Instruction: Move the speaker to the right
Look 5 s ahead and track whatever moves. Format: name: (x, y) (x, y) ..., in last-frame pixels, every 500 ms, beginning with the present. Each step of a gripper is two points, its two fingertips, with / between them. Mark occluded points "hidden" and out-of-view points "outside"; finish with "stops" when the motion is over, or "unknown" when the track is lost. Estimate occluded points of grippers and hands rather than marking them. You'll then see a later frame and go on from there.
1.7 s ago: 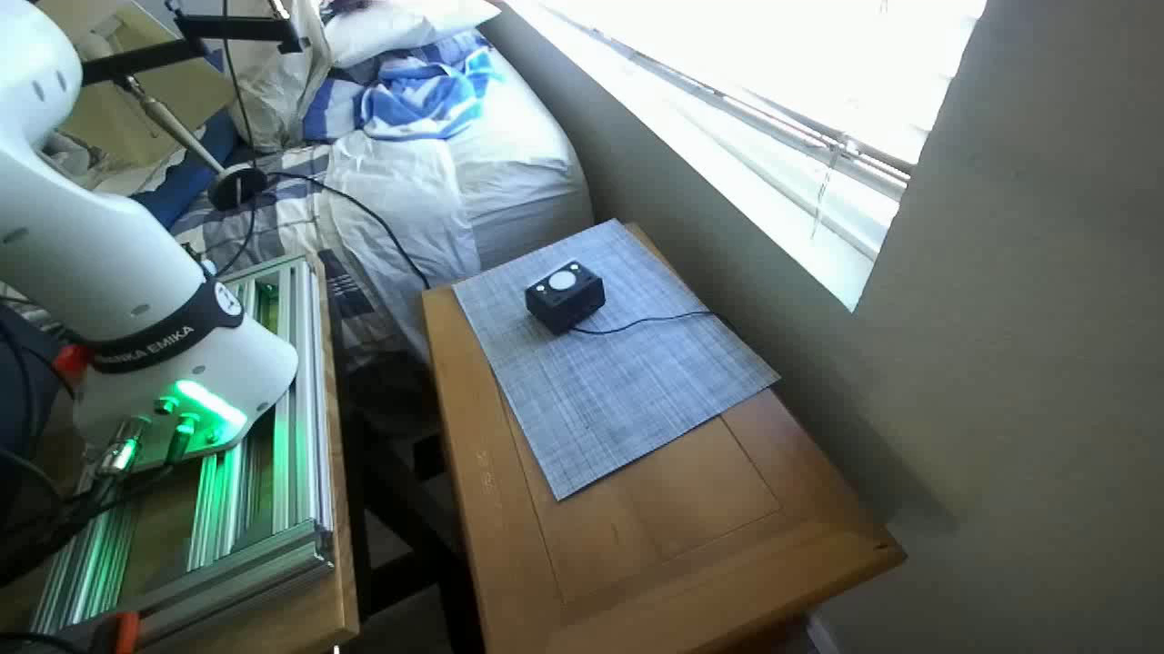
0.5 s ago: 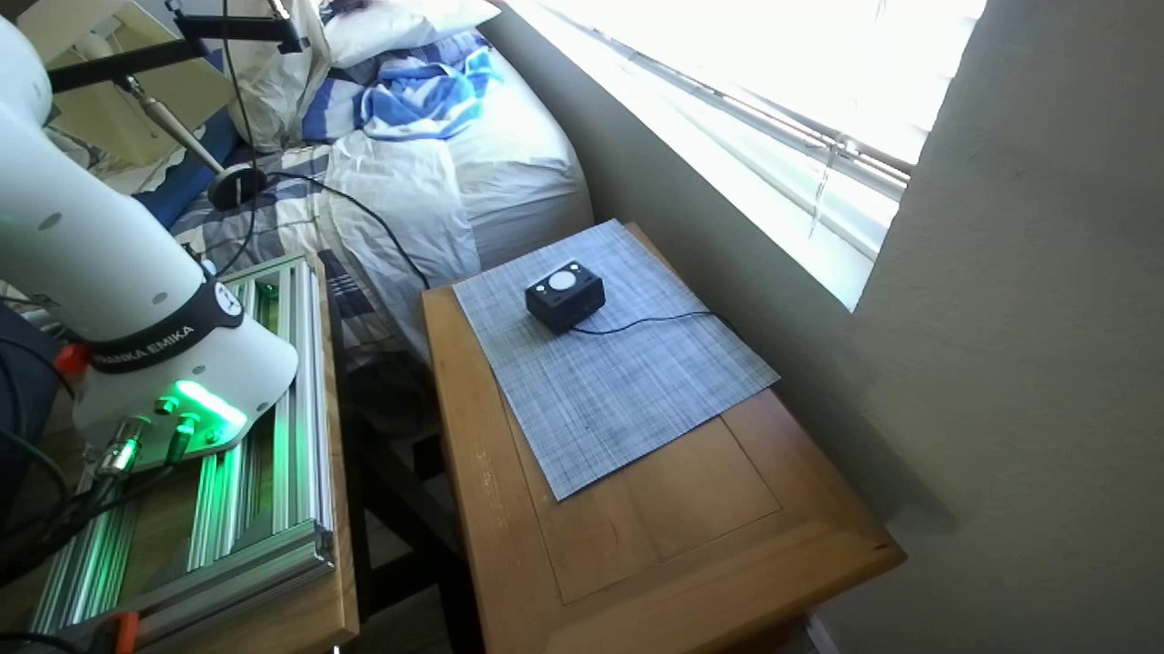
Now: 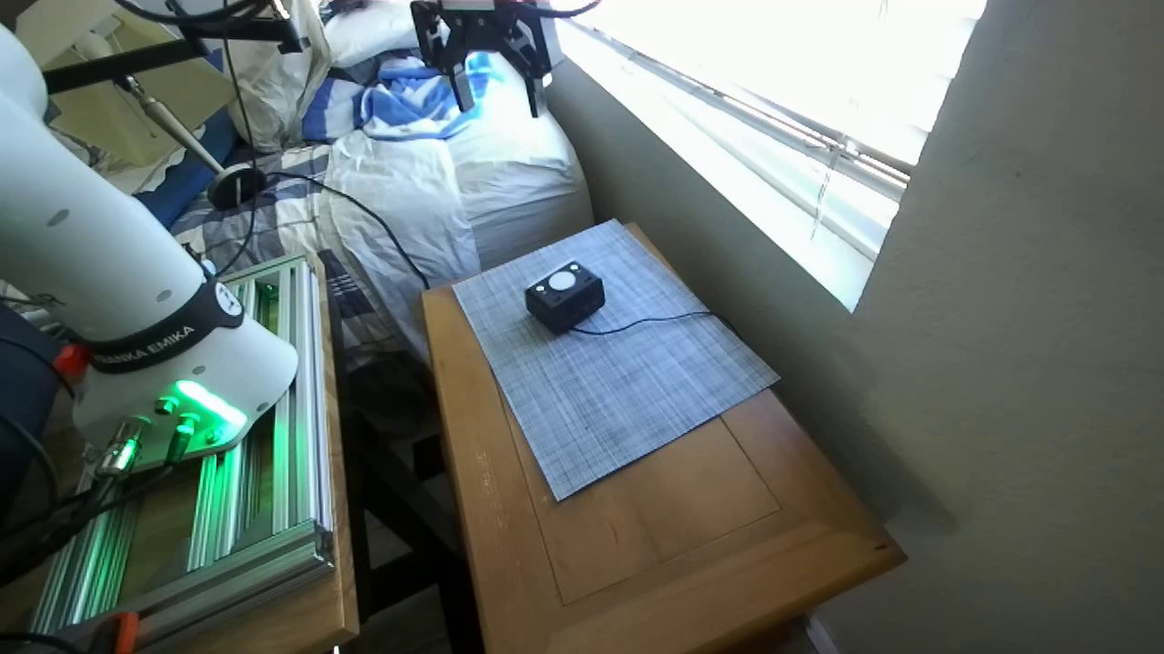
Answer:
gripper: (539, 114)/(473, 109) (536, 121)/(471, 114) (530, 171)/(478, 154) (533, 214)/(486, 195) (550, 245)/(505, 225) (567, 265)/(524, 244) (576, 280)/(533, 259) (583, 289)/(541, 267) (585, 296)/(544, 273) stops

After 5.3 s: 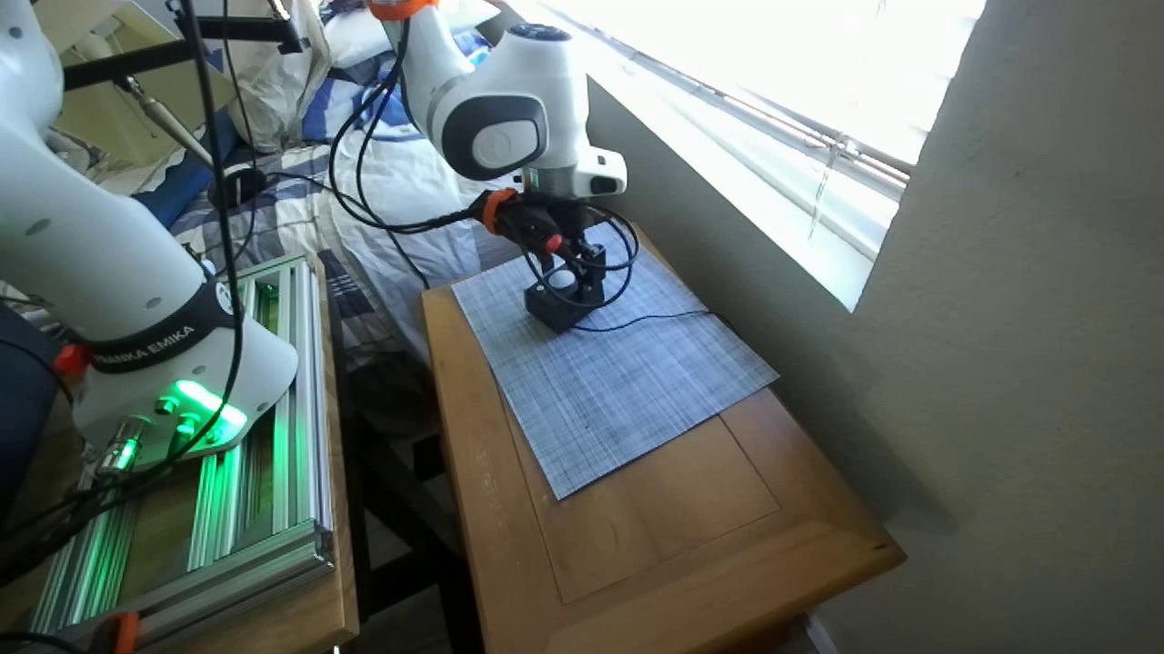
black box speaker with white dial: (564, 296) (569, 283) (572, 256) (571, 245) (586, 265) (633, 304) (654, 319) (658, 321) (662, 329) (727, 374) (745, 420)
gripper: (584, 297)/(551, 277) (587, 290)/(554, 271) (599, 247)/(557, 233) (594, 243)/(551, 229) (603, 254)/(559, 241) (671, 298)/(610, 293) (696, 308)/(628, 309) (695, 307)/(628, 309) (698, 314)/(630, 316) (765, 349)/(687, 363) (770, 387)/(699, 413)

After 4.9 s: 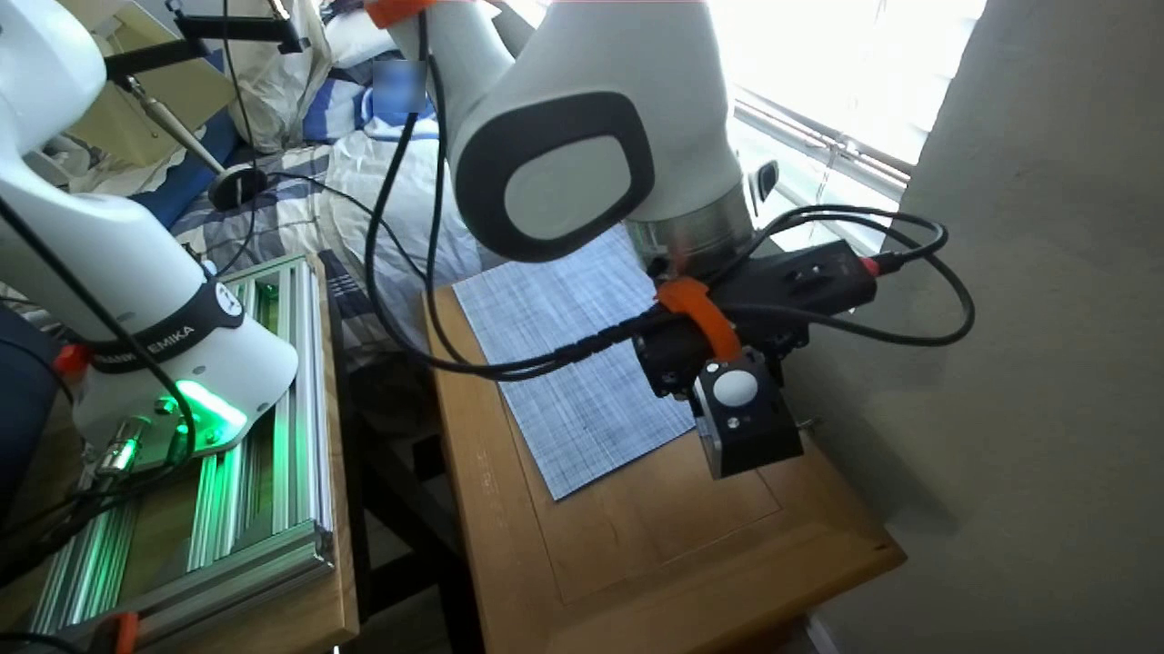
black box speaker with white dial: (744, 416) (749, 448) (745, 472) (745, 485) stops
gripper: (772, 382)/(700, 407) (772, 414)/(705, 444) (769, 441)/(704, 469) (765, 455)/(704, 482) (765, 461)/(704, 489) (800, 449)/(724, 484) (842, 443)/(748, 464) (825, 446)/(738, 435) (802, 450)/(771, 439) (767, 457)/(766, 456) (738, 464)/(738, 463)

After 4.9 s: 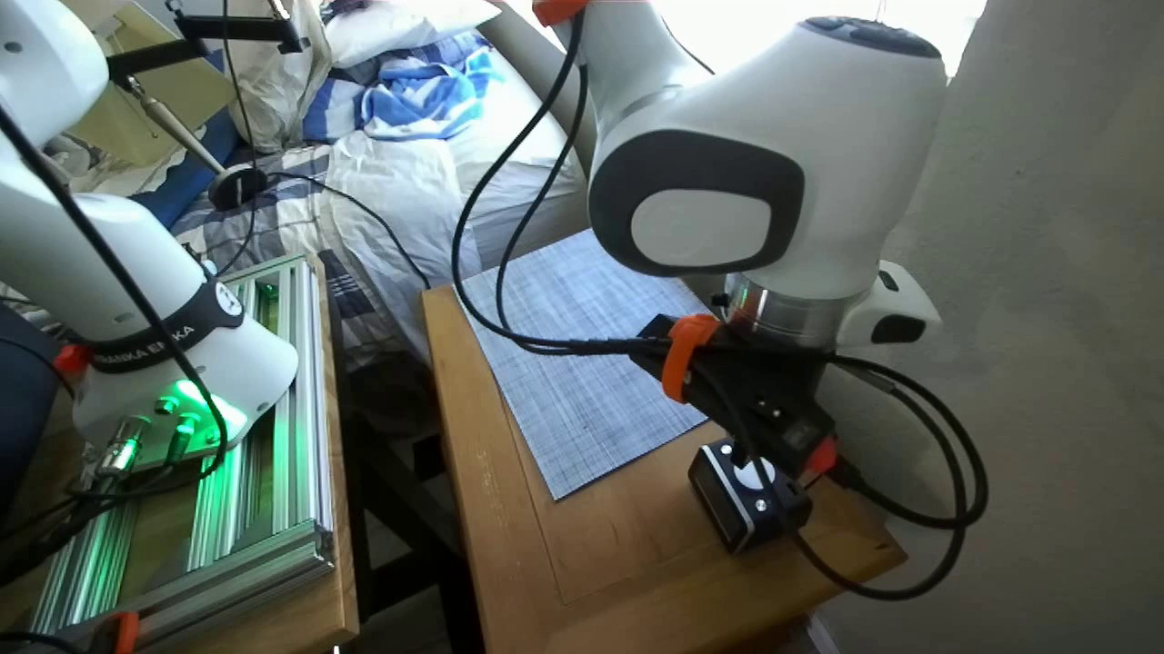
gripper: (741, 464)/(740, 463) (733, 472)/(733, 471) (747, 479)/(746, 478) (746, 478)/(745, 477) (746, 478)/(745, 477) (746, 478)/(745, 477) (748, 481)/(748, 481) (773, 482)/(757, 465) (784, 493)/(732, 437) (775, 477)/(709, 404) (753, 460)/(689, 386)

